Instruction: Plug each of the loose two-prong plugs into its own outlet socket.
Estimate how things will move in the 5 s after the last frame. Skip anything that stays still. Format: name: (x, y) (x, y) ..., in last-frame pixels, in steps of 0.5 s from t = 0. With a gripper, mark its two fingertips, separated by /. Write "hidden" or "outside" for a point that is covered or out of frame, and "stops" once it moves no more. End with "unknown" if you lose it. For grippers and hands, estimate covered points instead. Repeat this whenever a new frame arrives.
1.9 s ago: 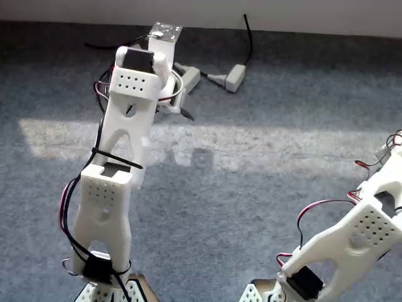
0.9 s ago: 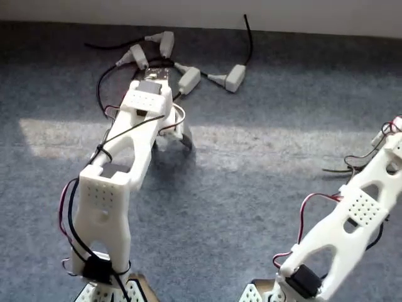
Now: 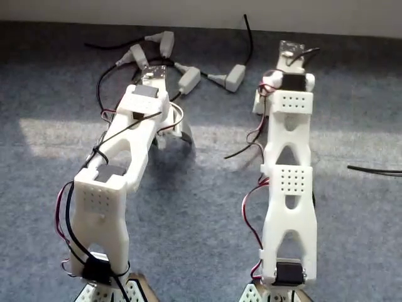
white outlet socket with black cord: (267, 124) (230, 128) (213, 181) (214, 208) (213, 207) (195, 230) (204, 221) (208, 215) (196, 227) (200, 224) (228, 195)
left gripper: (192, 143)/(155, 144) (178, 123)/(143, 135) (165, 116)/(130, 133) stops
right gripper: (263, 111)/(281, 115) (222, 120)/(241, 120) (202, 173)/(220, 168) (205, 190)/(223, 185) (203, 190)/(221, 185) (177, 220)/(193, 208) (189, 210)/(205, 200) (191, 204)/(207, 194) (177, 217)/(193, 206) (183, 213)/(199, 202) (212, 182)/(230, 174)

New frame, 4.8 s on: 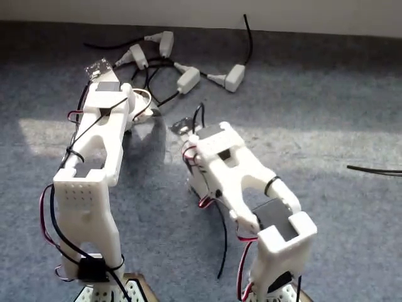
white outlet socket with black cord: (212, 206) (247, 181) (254, 176) (257, 175) (267, 174) (262, 176) (255, 177) (254, 175) (252, 176) (251, 176) (248, 178)
right gripper: (194, 194)/(211, 185) (233, 169)/(251, 161) (238, 164)/(256, 156) (244, 163)/(262, 156) (257, 163)/(275, 157) (248, 165)/(267, 159) (241, 162)/(261, 157) (245, 157)/(264, 153) (247, 163)/(265, 158) (249, 169)/(266, 162) (244, 172)/(262, 164)

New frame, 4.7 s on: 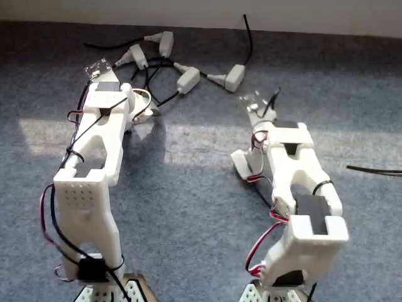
white outlet socket with black cord: (250, 177) (247, 179) (245, 181) (242, 184) (254, 174) (249, 182) (249, 182) (249, 182) (250, 184) (250, 186) (250, 187)
right gripper: (250, 171)/(267, 164) (241, 172)/(259, 165) (231, 174)/(250, 166) (222, 175)/(242, 167) (252, 165)/(269, 159) (261, 166)/(278, 160) (256, 159)/(274, 154) (240, 161)/(258, 155) (237, 167)/(256, 161) (235, 187)/(251, 169) (231, 210)/(246, 178)

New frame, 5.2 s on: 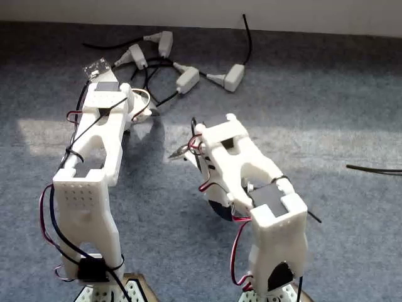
white outlet socket with black cord: (250, 188) (257, 179) (262, 173) stops
white two-prong plug with black cord: (391, 172) (391, 172) (391, 172) (391, 172) (391, 170) (391, 167) (391, 167) (391, 167) (391, 167) (391, 167) (373, 157)
right gripper: (230, 220)/(244, 182) (242, 174)/(264, 155) (270, 141)/(296, 137) (301, 133)/(327, 133) outside outside outside outside outside outside outside

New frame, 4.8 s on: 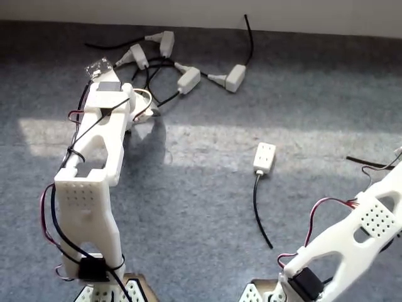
white two-prong plug with black cord: (391, 167) (346, 141) (301, 114) (247, 107) (204, 128) (201, 141) (197, 155) (195, 160) stops
left gripper: (161, 115)/(128, 133) (161, 115)/(128, 133) (161, 115)/(128, 133) (158, 118)/(125, 136) (164, 123)/(129, 140) (187, 125)/(150, 142) (210, 127)/(170, 143) (216, 119)/(177, 136) (208, 125)/(178, 138) (205, 127)/(180, 137) (201, 130)/(182, 135)
right gripper: outside outside outside (242, 86)/(256, 86) (209, 102)/(225, 101) (239, 107)/(260, 107) (269, 111)/(296, 112) (280, 115)/(309, 116) (279, 120)/(307, 120) stops

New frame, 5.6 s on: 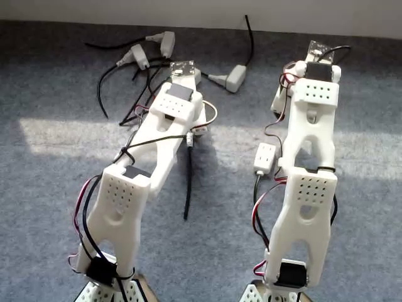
white two-prong plug with black cord: (190, 159) (198, 166) (206, 172) (210, 171) (211, 170) (209, 162) (206, 154) (204, 153) stops
left gripper: (197, 133)/(184, 133) (211, 143)/(199, 140) (224, 153)/(212, 147) (230, 157)/(218, 150) (231, 154)/(216, 146) (229, 145)/(215, 139) (228, 137)/(213, 133) (226, 136)/(211, 131) stops
right gripper: (279, 120)/(307, 120) (292, 113)/(318, 116) (303, 107)/(328, 114) (303, 104)/(329, 111) (302, 93)/(328, 100) (284, 93)/(311, 97) (267, 93)/(295, 95) (242, 124)/(271, 119) (221, 148)/(251, 136) (215, 140)/(244, 128) (219, 133)/(247, 121)

